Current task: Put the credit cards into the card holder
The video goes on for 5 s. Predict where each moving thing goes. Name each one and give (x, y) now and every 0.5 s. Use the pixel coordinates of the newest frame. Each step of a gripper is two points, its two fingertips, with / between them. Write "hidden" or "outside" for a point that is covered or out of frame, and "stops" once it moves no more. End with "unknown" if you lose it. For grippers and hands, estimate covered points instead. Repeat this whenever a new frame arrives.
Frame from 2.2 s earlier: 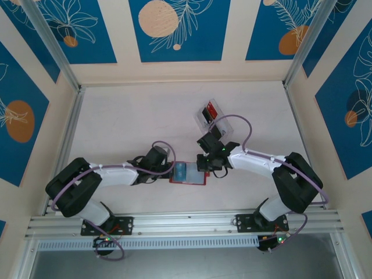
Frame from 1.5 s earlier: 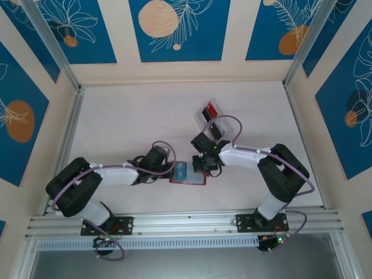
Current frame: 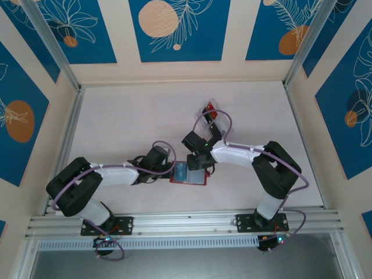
robot's right gripper: (193, 165)/(201, 163) (194, 167)/(199, 165) (194, 165)/(197, 164) (188, 164)/(192, 163) (178, 164)/(186, 163) (182, 160)/(192, 159) (187, 167)/(192, 167) (180, 170)/(185, 170) stops

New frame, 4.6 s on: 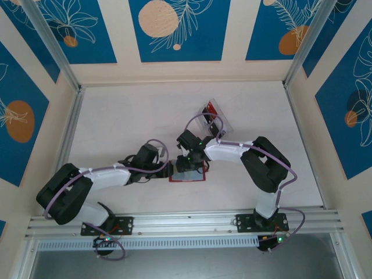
black credit card: (215, 131) (215, 131) (215, 131) hidden (215, 131) (215, 131) (215, 131) (214, 131) (210, 126) (205, 135) (194, 163)
robot's right gripper: (180, 169)/(185, 168) (180, 170)/(185, 169) (184, 156)/(189, 156) (206, 132)/(213, 131) (211, 126)/(218, 124) (213, 128)/(219, 127) (212, 129)/(217, 127) (213, 129)/(216, 128) (213, 126)/(213, 126) (204, 132)/(204, 132) (196, 159)/(196, 159)

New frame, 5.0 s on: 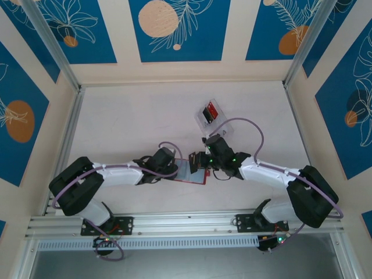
black credit card: (194, 163) (189, 159) (189, 161) (190, 162) (191, 163) (192, 164) (191, 165) (190, 168) (189, 171) (186, 171) (183, 170)
robot's right gripper: (196, 159)/(196, 159) (192, 156)/(193, 156) (192, 158)/(192, 158) (193, 160)/(193, 160) (193, 161)/(193, 161) (193, 160)/(194, 161) (193, 162)/(194, 162) (195, 167)/(195, 167) (194, 170)/(195, 170) (191, 168)/(191, 168) (187, 168)/(187, 168)

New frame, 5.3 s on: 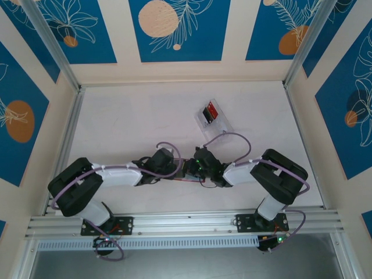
robot's left gripper: (170, 169)/(174, 170) (170, 172)/(174, 172) (170, 172)/(175, 172) (169, 172)/(175, 173) (167, 174)/(173, 174) (167, 174)/(173, 175) (167, 174)/(173, 175) (164, 175)/(172, 176) (166, 174)/(177, 178) (171, 176)/(181, 182) (172, 173)/(179, 177)
robot's right gripper: (184, 167)/(185, 167) (183, 168)/(189, 169) (187, 170)/(187, 170) (186, 173)/(187, 173) (185, 171)/(186, 171) (196, 163)/(196, 163) (192, 167)/(192, 167) (179, 167)/(179, 167) (177, 168)/(177, 168) (176, 168)/(177, 168) (177, 164)/(178, 164)

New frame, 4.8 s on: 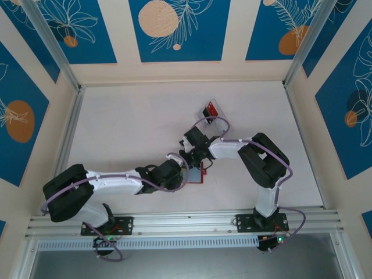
robot's left gripper: (171, 175)/(179, 179) (173, 172)/(181, 175) (169, 174)/(177, 177) (165, 171)/(174, 173) (168, 172)/(174, 174) (169, 172)/(175, 173) (170, 171)/(177, 172) stops
robot's right gripper: (177, 167)/(177, 167) (172, 150)/(177, 151) (179, 149)/(183, 149) (191, 173)/(192, 173) (198, 174)/(200, 174) (197, 151)/(202, 151) (210, 113)/(217, 112) (219, 116)/(227, 115) (219, 122)/(225, 121) (219, 123)/(223, 123) (219, 123)/(220, 123)

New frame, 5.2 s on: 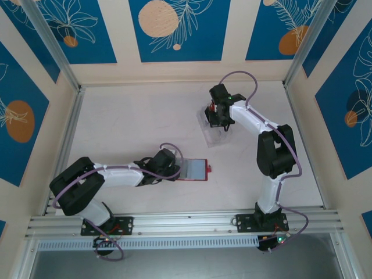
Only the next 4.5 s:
white patterned credit card: (219, 128) (217, 128) (210, 141) (202, 155) (198, 158) (194, 163) (196, 165) (196, 162) (194, 163) (193, 167)
robot's right gripper: (218, 123)/(219, 123) (218, 122)/(219, 122) (210, 129)/(210, 129) (203, 151)/(204, 151) (198, 153)/(198, 153) (196, 158)/(196, 158) (198, 161)/(199, 161) (199, 160)/(199, 160) (196, 160)/(197, 160) (196, 163)/(197, 163)

